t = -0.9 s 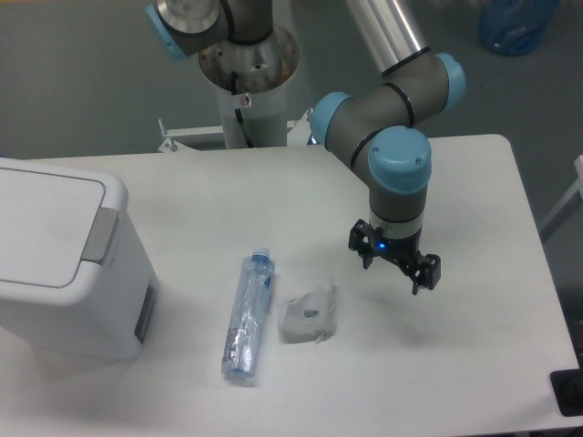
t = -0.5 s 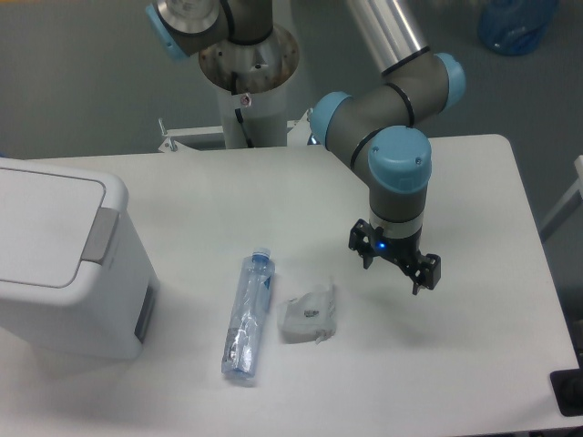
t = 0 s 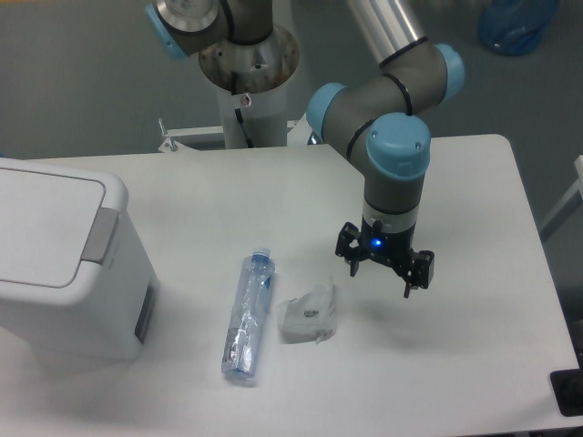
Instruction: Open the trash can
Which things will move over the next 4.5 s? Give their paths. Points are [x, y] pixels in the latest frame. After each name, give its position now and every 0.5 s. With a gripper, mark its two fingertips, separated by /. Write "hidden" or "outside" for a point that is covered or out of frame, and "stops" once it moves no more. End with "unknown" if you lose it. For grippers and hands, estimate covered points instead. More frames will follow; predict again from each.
gripper: [409, 290]/[361, 270] [360, 298]/[304, 287] [254, 283]/[183, 268] [169, 262]/[98, 238] [172, 260]/[106, 238] [173, 262]/[108, 240] [183, 263]/[115, 240] [342, 259]/[277, 247] [419, 259]/[363, 247] [442, 254]/[392, 234]

